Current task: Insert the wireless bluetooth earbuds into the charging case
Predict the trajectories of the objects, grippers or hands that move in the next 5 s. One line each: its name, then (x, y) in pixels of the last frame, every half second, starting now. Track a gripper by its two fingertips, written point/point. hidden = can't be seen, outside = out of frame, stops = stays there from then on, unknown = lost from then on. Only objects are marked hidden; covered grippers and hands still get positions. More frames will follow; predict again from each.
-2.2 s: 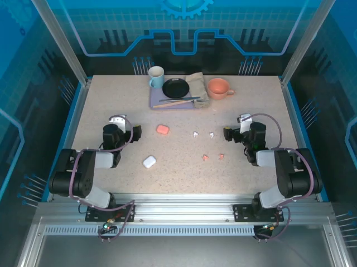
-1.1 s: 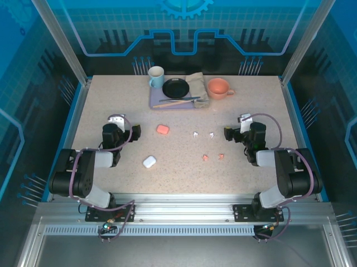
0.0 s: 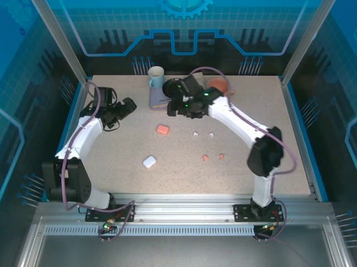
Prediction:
pink charging case: (162, 130) (162, 130) (165, 131) (168, 132) (170, 132) (170, 131) (171, 131) (171, 130) (173, 126) (179, 115) (177, 114)
robot's left gripper: (117, 119)/(132, 107) (114, 123)/(127, 109) (116, 125)/(128, 111) (116, 125)/(128, 111) (117, 125)/(129, 111) (117, 124)/(129, 110) (117, 124)/(129, 110) (118, 124)/(130, 110) (126, 127)/(137, 114) (145, 138)/(156, 129) (164, 131)/(175, 126)
robot's right gripper: (172, 112)/(190, 113) (161, 124)/(177, 128) (157, 126)/(171, 129) (161, 131)/(174, 134) (165, 128)/(179, 130) (164, 129)/(178, 130) (165, 131)/(179, 132) (166, 131)/(178, 132) (166, 130)/(177, 130) (174, 113)/(183, 117) (173, 110)/(181, 117)

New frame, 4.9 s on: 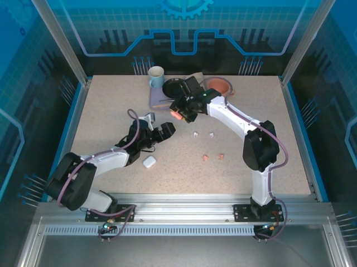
pink charging case: (177, 114) (176, 113) hidden (128, 124) (128, 124) (128, 124) (128, 124) (128, 124) (128, 124) (129, 124) (132, 125)
robot's left gripper: (163, 132)/(174, 127) (169, 121)/(177, 117) (138, 113)/(150, 102) (122, 113)/(135, 101) (124, 119)/(138, 109) (134, 122)/(150, 113) (122, 118)/(139, 109) (122, 127)/(137, 121) (121, 130)/(134, 124) (124, 129)/(134, 125) (127, 129)/(134, 125)
robot's right gripper: (173, 111)/(182, 117) (173, 109)/(179, 116) (178, 116)/(189, 125) (178, 119)/(191, 127) (181, 118)/(194, 125) (182, 116)/(195, 124) (184, 116)/(198, 122) (188, 114)/(202, 120) (191, 112)/(204, 119) stops

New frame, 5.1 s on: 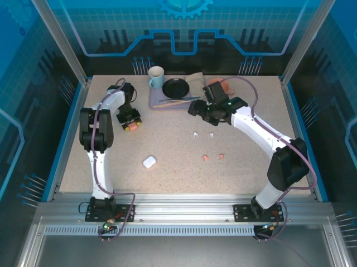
pink charging case: (133, 125) (166, 138) (175, 149) (175, 149) (175, 149) (175, 149) hidden (169, 147) stops
robot's left gripper: (130, 129)/(137, 126) (162, 140)/(170, 138) (167, 150)/(184, 147) (137, 125)/(153, 114) (127, 124)/(141, 111) stops
robot's right gripper: (192, 111)/(206, 118) (195, 117)/(209, 123) (198, 124)/(212, 130) (183, 135)/(198, 135) (169, 146)/(182, 142) (169, 154)/(183, 151) (156, 150)/(170, 148) (159, 143)/(174, 134) (163, 150)/(175, 142) stops

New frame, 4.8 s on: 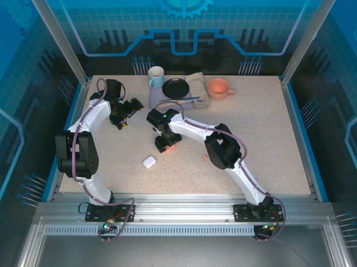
pink charging case: (169, 147) (174, 149) (181, 130) (181, 127) (180, 124) (180, 122) (180, 122) (180, 121) (182, 117) (183, 120) (183, 121)
robot's left gripper: (127, 124)/(140, 111) (127, 123)/(141, 110) (137, 132)/(149, 119) (164, 135)/(174, 128) (172, 130)/(179, 125) (174, 127)/(179, 123) (176, 125)/(180, 123) (177, 124)/(180, 122) (181, 119)/(184, 118) (181, 123)/(183, 122) (182, 122)/(184, 122)
robot's right gripper: (164, 150)/(174, 143) (168, 149)/(178, 145) (176, 127)/(187, 130) (177, 119)/(185, 126) (176, 119)/(183, 127) (176, 119)/(183, 127) (175, 118)/(182, 126) (175, 118)/(183, 126) (195, 100)/(205, 113) (193, 118)/(203, 121) (187, 120)/(196, 123)

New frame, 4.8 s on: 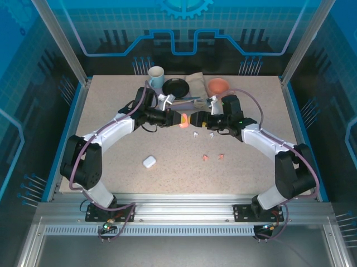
pink charging case: (184, 121) (182, 121) (184, 120) (185, 119) (186, 119) (187, 118) (188, 113) (189, 115) (187, 122) (188, 127) (187, 129)
robot's left gripper: (182, 122)/(184, 121) (181, 123)/(183, 122) (183, 121)/(184, 121) (184, 120)/(186, 120) (185, 120)/(187, 119) (186, 119)/(188, 119) (184, 117)/(190, 116) (180, 110)/(186, 109) (181, 121)/(186, 119) (182, 126)/(186, 124) (181, 129)/(185, 127)
robot's right gripper: (189, 120)/(198, 122) (189, 121)/(197, 123) (192, 120)/(200, 123) (192, 122)/(196, 123) (191, 121)/(194, 122) (190, 121)/(191, 122) (191, 117)/(191, 117) (194, 117)/(194, 117) (193, 122)/(193, 122) (194, 126)/(194, 126) (191, 129)/(191, 129)

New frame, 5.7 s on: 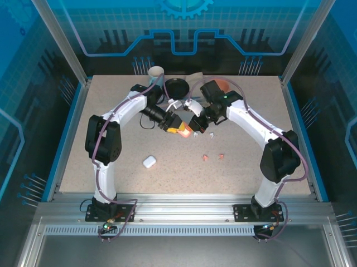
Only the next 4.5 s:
pink charging case: (185, 130) (183, 130) (181, 131) (179, 132) (177, 134) (177, 137) (178, 140) stops
robot's left gripper: (182, 132)/(184, 131) (182, 132)/(184, 131) (180, 136)/(182, 135) (179, 133)/(182, 135) (175, 132)/(178, 134) (177, 139)/(179, 143) (178, 141)/(180, 145) stops
robot's right gripper: (190, 128)/(190, 128) (189, 128)/(189, 128) (198, 118)/(206, 114) (207, 142)/(218, 144) (204, 153)/(216, 157) (202, 153)/(213, 158) (202, 155)/(211, 159) (202, 155)/(209, 159) (203, 156)/(209, 159) (204, 154)/(208, 156)

